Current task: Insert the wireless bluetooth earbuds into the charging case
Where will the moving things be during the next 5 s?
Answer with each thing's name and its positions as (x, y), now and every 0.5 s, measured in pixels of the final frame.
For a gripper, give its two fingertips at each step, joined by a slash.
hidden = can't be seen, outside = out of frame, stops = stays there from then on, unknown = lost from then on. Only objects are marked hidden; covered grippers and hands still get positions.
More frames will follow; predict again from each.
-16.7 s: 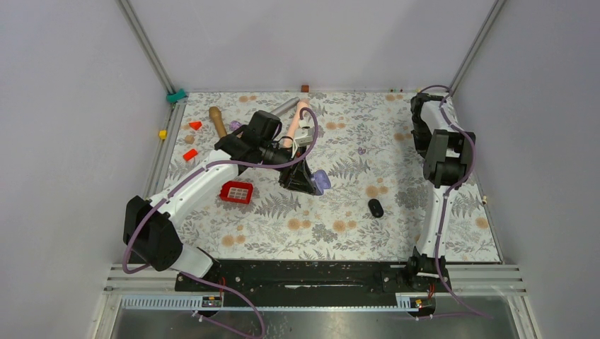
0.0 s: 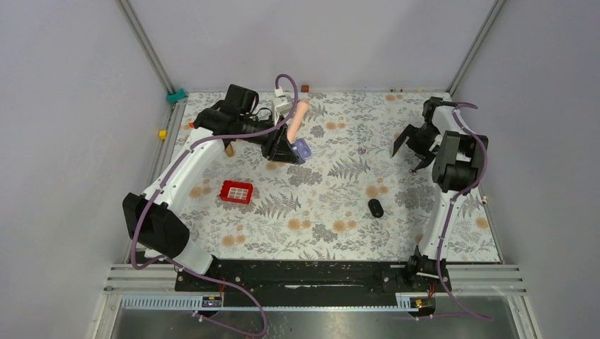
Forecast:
purple charging case: (301, 150) (301, 150) (298, 150) (294, 150) (288, 163) stops
robot's left gripper: (296, 156)/(298, 160) (296, 155)/(298, 160) (295, 154)/(297, 158) (291, 156)/(293, 161) (283, 167)/(286, 174) stops
robot's right gripper: (394, 157)/(413, 170) (378, 158)/(398, 170) (340, 138)/(362, 146) (356, 126)/(380, 126) (387, 148)/(411, 147) (386, 150)/(401, 149) (374, 165)/(392, 166) (367, 164)/(389, 167) (357, 163)/(379, 168) (355, 153)/(376, 163) (369, 158)/(389, 171)

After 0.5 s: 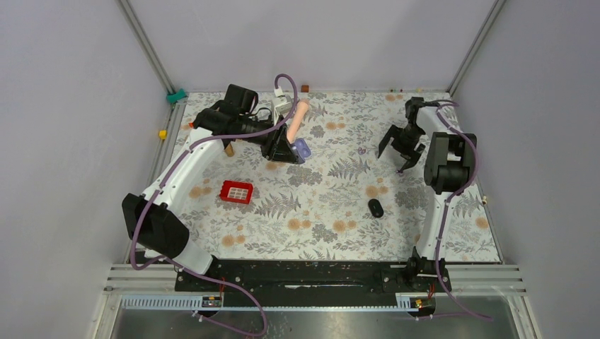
purple charging case: (301, 150) (298, 150) (295, 150) (288, 163) (287, 167) stops
robot's left gripper: (296, 156)/(298, 160) (295, 154)/(297, 159) (291, 156)/(293, 161) (283, 167)/(286, 173) (284, 171)/(286, 177) stops
robot's right gripper: (379, 158)/(400, 170) (343, 140)/(364, 149) (355, 126)/(379, 126) (386, 149)/(410, 149) (386, 147)/(402, 145) (376, 165)/(393, 165) (367, 164)/(389, 167) (357, 162)/(380, 167) (354, 153)/(375, 162) (369, 158)/(389, 171) (371, 160)/(391, 174)

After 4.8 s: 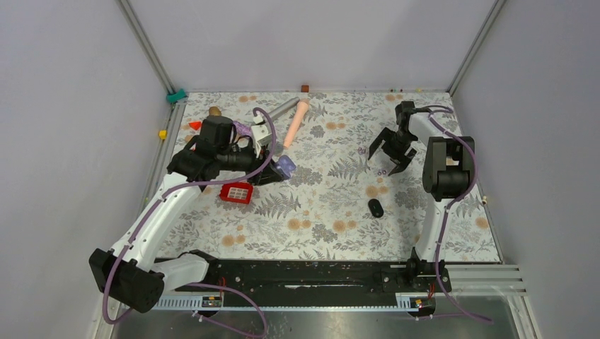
robot's right gripper: (370, 160)/(389, 174) (365, 160)/(388, 169) (356, 155)/(379, 163) (349, 152)/(365, 159) (372, 166)/(383, 168) (378, 171)/(388, 171) (379, 172)/(386, 171) (384, 175)/(390, 172) (389, 177)/(394, 171) (383, 174)/(386, 167) (379, 175)/(382, 170)

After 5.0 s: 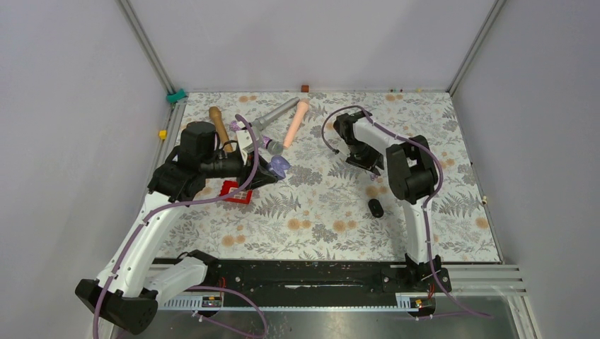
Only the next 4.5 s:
robot's right gripper: (380, 175)/(383, 169) (374, 175)/(376, 170) (377, 178)/(380, 172) (379, 177)/(380, 174) (374, 174)/(374, 174) (379, 170)/(379, 170) (372, 178)/(372, 178) (380, 172)/(380, 172) (378, 174)/(378, 174) (364, 158)/(366, 159)

